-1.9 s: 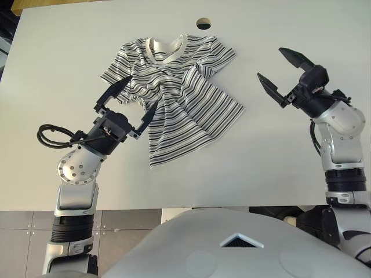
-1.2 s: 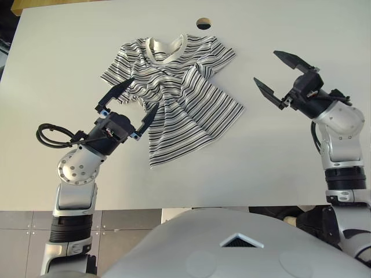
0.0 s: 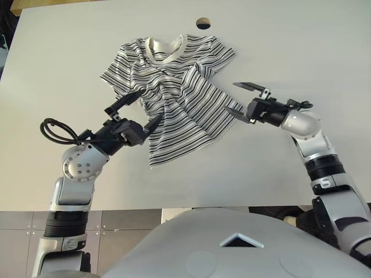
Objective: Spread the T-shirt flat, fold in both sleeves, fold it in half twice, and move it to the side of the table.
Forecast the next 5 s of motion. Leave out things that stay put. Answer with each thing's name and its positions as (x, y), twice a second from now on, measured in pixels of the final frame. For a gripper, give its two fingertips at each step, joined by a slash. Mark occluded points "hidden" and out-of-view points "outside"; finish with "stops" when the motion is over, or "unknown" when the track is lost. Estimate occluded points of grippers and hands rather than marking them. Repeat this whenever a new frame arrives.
striped T-shirt: (176, 92) (176, 92) (189, 108) (199, 120) (202, 122) (202, 122) (203, 122) (230, 108) stops
left gripper: (146, 89)/(163, 114) (146, 88)/(163, 114) (142, 95)/(160, 119) (141, 99)/(159, 122) (144, 99)/(161, 122) (147, 99)/(163, 123) (147, 101)/(163, 124) (144, 107)/(161, 129) (145, 105)/(162, 126) stops
right gripper: (232, 83)/(224, 107) (220, 92)/(219, 113) (238, 124)/(238, 145) (251, 114)/(250, 137) (255, 66)/(250, 92) (256, 52)/(251, 78) (257, 51)/(254, 78) (294, 56)/(287, 82) (278, 16)/(270, 39) (244, 46)/(237, 68) (227, 85)/(219, 101)

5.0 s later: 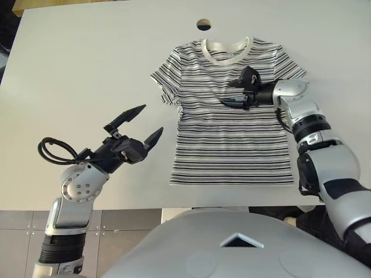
striped T-shirt: (230, 109) (225, 115) (223, 108) (220, 109) (220, 110) (220, 110) (221, 108) (223, 107) stops
left gripper: (147, 104)/(163, 127) (147, 106)/(164, 128) (148, 105)/(165, 127) (141, 96)/(158, 118) (142, 89)/(158, 113) (142, 87)/(159, 112) (143, 89)/(159, 113) (142, 90)/(159, 114) (142, 74)/(152, 97) (157, 71)/(154, 89) (158, 71)/(154, 86)
right gripper: (227, 85)/(219, 101) (218, 88)/(210, 106) (223, 82)/(214, 96) (215, 64)/(207, 79) (238, 19)/(224, 41) (243, 40)/(235, 64) (253, 49)/(243, 75) (257, 34)/(244, 58) (251, 0)/(236, 12) (237, 3)/(224, 40) (238, 5)/(224, 43)

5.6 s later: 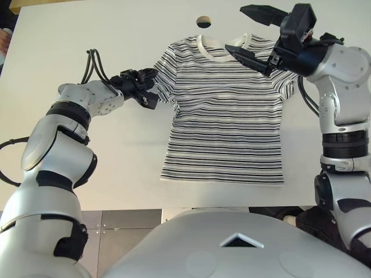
striped T-shirt: (224, 107) (223, 107) (216, 108) (217, 108) (218, 108) (221, 109) stops
left gripper: (159, 71)/(155, 83) (151, 75)/(149, 80) (140, 81)/(139, 83) (145, 69)/(144, 72) (163, 62)/(162, 65) (192, 57)/(191, 61) (190, 59)/(190, 65) (144, 17)/(154, 23) (121, 4)/(134, 15) (114, 10)/(123, 28) (123, 10)/(132, 29)
right gripper: (240, 9)/(225, 46) (236, 15)/(222, 51) (236, 19)/(222, 54) (234, 28)/(221, 62) (234, 33)/(221, 66) (236, 38)/(223, 70) (244, 39)/(230, 69) (277, 45)/(264, 72) (290, 52)/(281, 76) (289, 59)/(286, 81) (283, 64)/(281, 79)

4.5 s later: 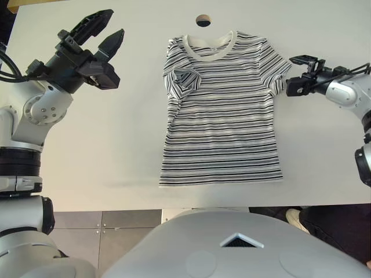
striped T-shirt: (221, 109) (221, 109) (221, 110) (220, 110) (219, 112) (218, 113) (218, 113) (218, 113) (219, 114) (219, 114) (223, 130)
left gripper: (114, 10)/(123, 28) (123, 10)/(132, 29) (127, 18)/(136, 36) (127, 26)/(136, 44) (125, 29)/(135, 47) (127, 39)/(136, 55) (158, 135)/(157, 145) (172, 164)/(166, 174) (174, 173)/(171, 178) (176, 175)/(173, 178) (183, 188)/(181, 191)
right gripper: (289, 59)/(286, 81) (283, 64)/(281, 79) (280, 69)/(279, 73) (270, 59)/(270, 63) (249, 68)/(249, 72) (237, 60)/(239, 71) (262, 108)/(265, 118) (273, 148)/(278, 156) (272, 162)/(279, 169) (269, 170)/(273, 173) (282, 189)/(285, 191)

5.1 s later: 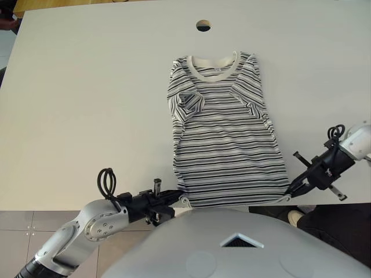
striped T-shirt: (224, 134) (223, 131) (220, 111) (219, 104) (219, 96) (213, 92) (212, 92) (213, 94) (214, 99) (241, 103) (246, 107)
left gripper: (185, 192)/(183, 194) (181, 195)/(180, 198) (172, 130)/(172, 134) (161, 87)/(161, 91) (163, 64)/(164, 68) (158, 57)/(160, 61) (132, 54)/(141, 61) (119, 36)/(135, 46) (126, 6)/(146, 18) (148, 0)/(165, 21) (155, 0)/(171, 21)
right gripper: (285, 193)/(289, 196) (286, 161)/(289, 165) (272, 97)/(273, 102) (269, 77)/(270, 82) (269, 60)/(270, 65) (261, 52)/(260, 56) (270, 36)/(259, 49) (253, 54)/(244, 72) (211, 97)/(216, 115) (240, 115)/(253, 124) (239, 105)/(252, 115)

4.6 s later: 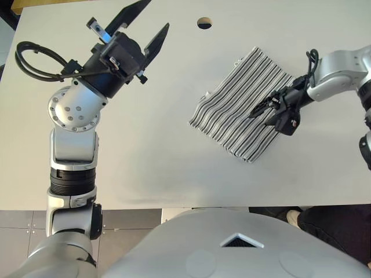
striped T-shirt: (248, 104) (245, 107) (243, 110) (240, 114) (213, 128) (212, 122) stops
left gripper: (154, 0)/(169, 23) (155, 0)/(171, 20) (156, 0)/(173, 18) (158, 0)/(176, 16) (159, 0)/(177, 17) (168, 0)/(182, 24) (154, 136)/(158, 149) (161, 140)/(159, 152) (172, 136)/(170, 151) (184, 137)/(181, 154) (189, 143)/(186, 152)
right gripper: (249, 117)/(264, 124) (236, 102)/(249, 113) (224, 87)/(233, 102) (211, 72)/(218, 90) (166, 99)/(176, 117) (172, 82)/(180, 103) (250, 90)/(254, 115) (267, 151)/(273, 170) (263, 130)/(264, 149) (253, 133)/(254, 151) (242, 145)/(243, 157)

